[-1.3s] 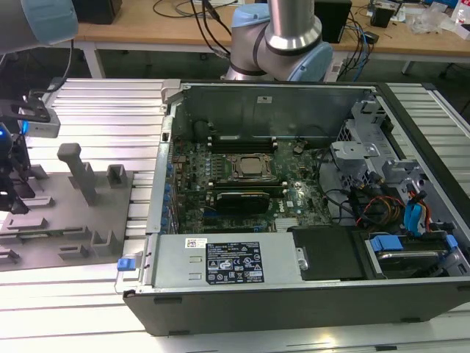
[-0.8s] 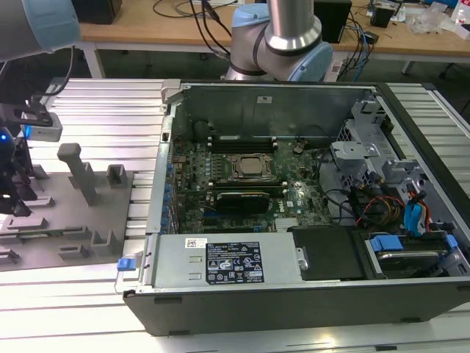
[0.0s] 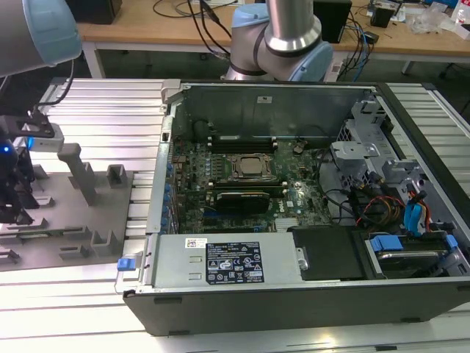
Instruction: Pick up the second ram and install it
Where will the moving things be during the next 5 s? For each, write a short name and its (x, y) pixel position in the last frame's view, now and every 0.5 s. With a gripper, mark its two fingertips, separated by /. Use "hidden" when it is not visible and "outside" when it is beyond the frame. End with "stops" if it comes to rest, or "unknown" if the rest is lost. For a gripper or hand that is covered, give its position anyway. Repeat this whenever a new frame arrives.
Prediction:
green RAM stick: (39, 234) (39, 234) (39, 234) (39, 234) (39, 234) (39, 234) (39, 234) (38, 233) (37, 230) (35, 227) (34, 224)
black robot gripper: (26, 224)/(32, 207) (29, 227)/(35, 212) (33, 231)/(38, 217) (36, 235)/(41, 222) (38, 237)/(42, 226) (39, 236)/(42, 228) (39, 235)/(41, 230) (39, 233)/(40, 230) (37, 230)/(38, 227) (35, 227)/(36, 224) (34, 225)/(34, 221)

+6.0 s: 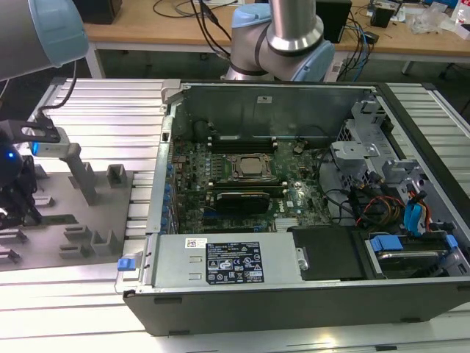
green RAM stick: (31, 221) (30, 219) (29, 217) (27, 215) (25, 213) (23, 210) (21, 208) (19, 206) (17, 203) (15, 201) (13, 198)
black robot gripper: (31, 221)/(32, 218) (30, 220)/(31, 216) (28, 218)/(29, 214) (26, 216)/(27, 213) (25, 214)/(25, 210) (23, 212)/(23, 208) (20, 209)/(21, 205) (18, 206)/(19, 203) (16, 204)/(17, 200) (14, 202)/(15, 198) (12, 198)/(13, 195)

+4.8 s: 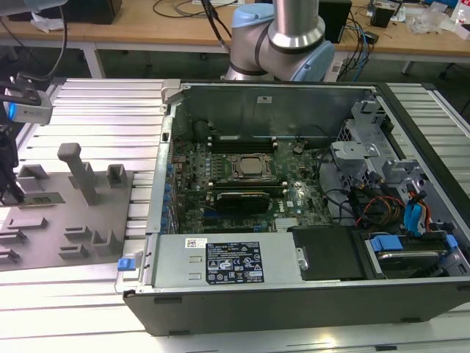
green RAM stick: (14, 199) (12, 197) (10, 195) (9, 193) (4, 186) (0, 179) (0, 168) (0, 155) (0, 139) (0, 130) (0, 125)
black robot gripper: (13, 200)/(14, 196) (11, 197)/(12, 194) (9, 196)/(10, 192) (8, 194)/(8, 190) (3, 187)/(4, 183) (0, 180)/(0, 176) outside outside outside outside outside

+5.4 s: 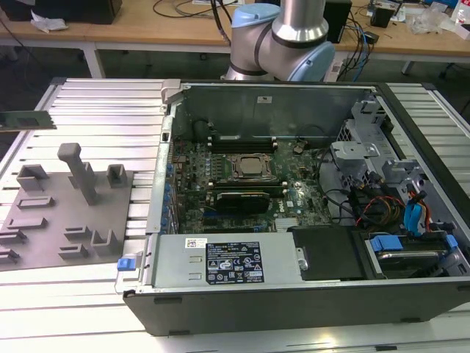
green RAM stick: (0, 121) (21, 121) (39, 121) (51, 120) (69, 117) (86, 113) (101, 111) (114, 110) (127, 109) (140, 108) (146, 106)
black robot gripper: outside (19, 123)/(21, 118) (38, 122)/(39, 118) (50, 121)/(51, 117) (68, 118)/(69, 114) (87, 115)/(88, 111) (102, 113)/(103, 109) (115, 112)/(116, 108) (128, 110)/(129, 107) (141, 109)/(142, 105) (148, 107)/(149, 103)

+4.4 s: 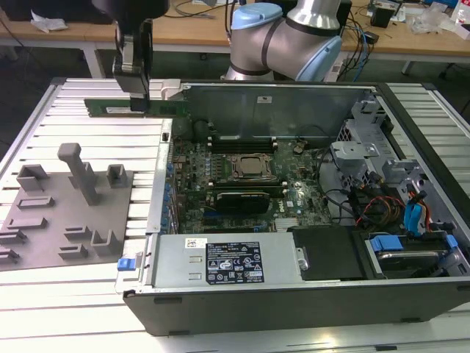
green RAM stick: (137, 108) (146, 106) (147, 104) (152, 105) (163, 107) (180, 108) (198, 110) (214, 114) (231, 118) (248, 122) (248, 127)
black robot gripper: (139, 110)/(140, 106) (148, 107)/(148, 104) (149, 106)/(150, 102) (154, 107)/(155, 103) (164, 108)/(165, 104) (182, 110)/(182, 106) (200, 112)/(200, 108) (217, 116)/(217, 112) (234, 120)/(234, 116) (251, 124)/(251, 120) (251, 128)/(251, 125)

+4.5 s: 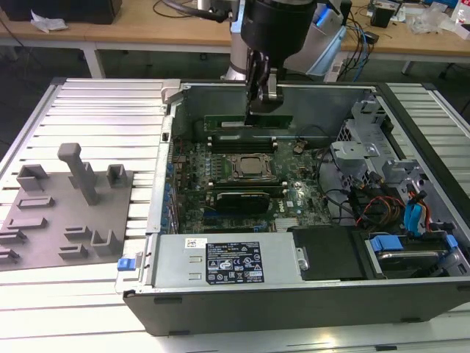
green RAM stick: (248, 122) (248, 127) (248, 132) (247, 137) (247, 142) (250, 144) (254, 146) (258, 147) (262, 149) (264, 149) (267, 149)
black robot gripper: (251, 124)/(251, 120) (251, 128)/(251, 125) (250, 133)/(250, 130) (250, 138)/(250, 135) (249, 143)/(249, 139) (252, 146)/(252, 142) (257, 147)/(257, 144) (261, 149)/(261, 145) (264, 150)/(264, 146) (266, 151)/(266, 147) (269, 151)/(269, 147)

